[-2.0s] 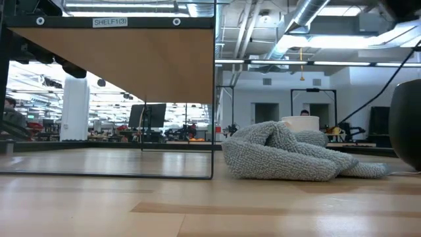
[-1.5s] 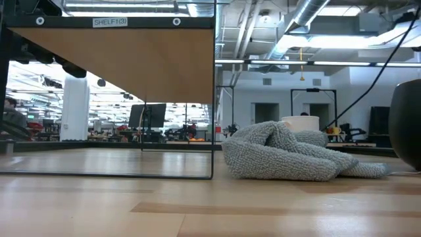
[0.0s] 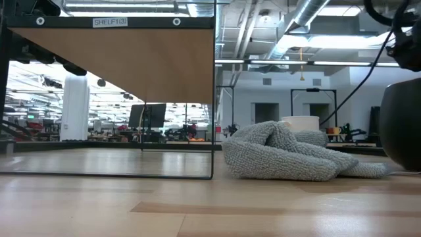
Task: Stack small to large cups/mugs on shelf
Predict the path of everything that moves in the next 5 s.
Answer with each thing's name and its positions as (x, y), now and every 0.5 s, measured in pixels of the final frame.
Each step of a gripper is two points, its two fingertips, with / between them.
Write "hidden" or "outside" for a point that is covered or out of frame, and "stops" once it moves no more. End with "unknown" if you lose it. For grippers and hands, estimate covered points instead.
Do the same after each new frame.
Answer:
large black mug: (417, 125) (395, 113) (372, 101) (344, 82) (309, 53) (277, 35) (248, 25) (218, 17) (195, 16) (184, 9) (176, 5)
robot's right gripper: outside outside outside (376, 69)/(378, 71) (334, 44)/(336, 47) (308, 39)/(309, 42) (278, 29)/(279, 32) (248, 20)/(248, 24) (233, 28)/(233, 32) (221, 17)/(221, 22) (213, 15)/(212, 20)

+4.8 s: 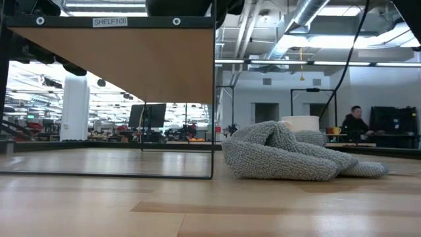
large black mug: (178, 2) (172, 10) (185, 20) (182, 20) (179, 19) (176, 19) (173, 19) (171, 19) stops
robot's right gripper: (216, 12)/(215, 17) (209, 24)/(209, 28) (222, 29)/(222, 34) (229, 33)/(229, 38) (209, 35)/(209, 40) (211, 48)/(210, 52) (205, 47)/(205, 52) stops

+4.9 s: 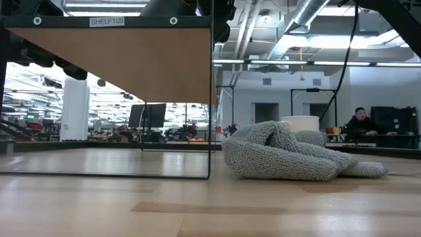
large black mug: (169, 18) (164, 19) (159, 20) (153, 20) stops
robot's right gripper: (204, 47)/(203, 53) (203, 44)/(203, 54) (203, 44)/(203, 55) (221, 34)/(221, 46) outside/(248, 0) outside (281, 28)/(284, 33) (275, 74)/(282, 76) (262, 104)/(269, 107) (271, 119)/(278, 122) (297, 125)/(302, 126)

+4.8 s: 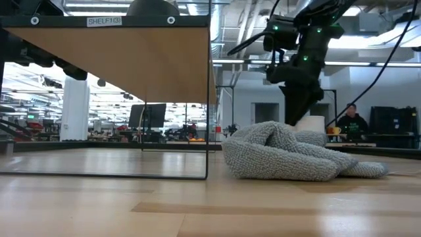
white mug: (306, 136) (304, 136) (303, 136) (301, 136) (300, 136) (300, 136) (295, 136) (295, 136) (295, 136) (291, 135) (290, 131)
robot's right gripper: (286, 123)/(291, 125) (317, 127)/(321, 128) (323, 128)/(328, 128) (322, 128)/(328, 128) (314, 128)/(323, 128) (319, 129)/(329, 128) (310, 128)/(321, 127) (310, 128)/(320, 126) (303, 127)/(312, 126) (306, 127)/(308, 126) (309, 126)/(311, 125)

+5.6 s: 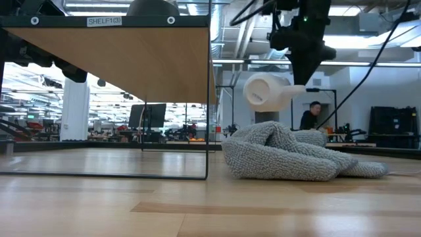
white mug: (270, 92) (274, 98) (291, 106) (301, 106) (303, 113) (303, 120) (303, 121) (302, 122) (303, 123) (299, 133) (302, 136)
robot's right gripper: (297, 90)/(297, 90) (300, 91)/(300, 91) (318, 102)/(318, 102) (327, 94)/(327, 94) (331, 109)/(331, 109) (326, 120)/(327, 120) (326, 124)/(327, 121) (327, 126)/(328, 122) (329, 126)/(329, 123) (330, 128)/(330, 121) (332, 121)/(331, 113)

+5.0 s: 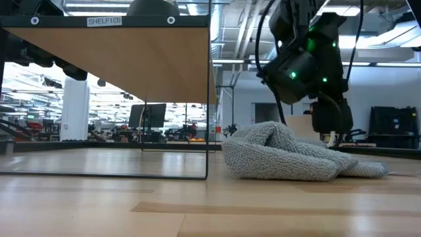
robot's left gripper: (104, 47)/(97, 40) (104, 47)/(97, 40) (104, 47)/(97, 40) (104, 47)/(97, 40) (104, 47)/(97, 40) (103, 47)/(95, 39) (98, 45)/(88, 37) stops
robot's right gripper: (332, 121)/(331, 113) (311, 109)/(311, 102) (305, 53)/(307, 50) (296, 39)/(298, 38) (322, 79)/(320, 78) (312, 90)/(311, 90) (335, 105)/(334, 104) (328, 111)/(326, 110) (326, 111)/(324, 110) stops

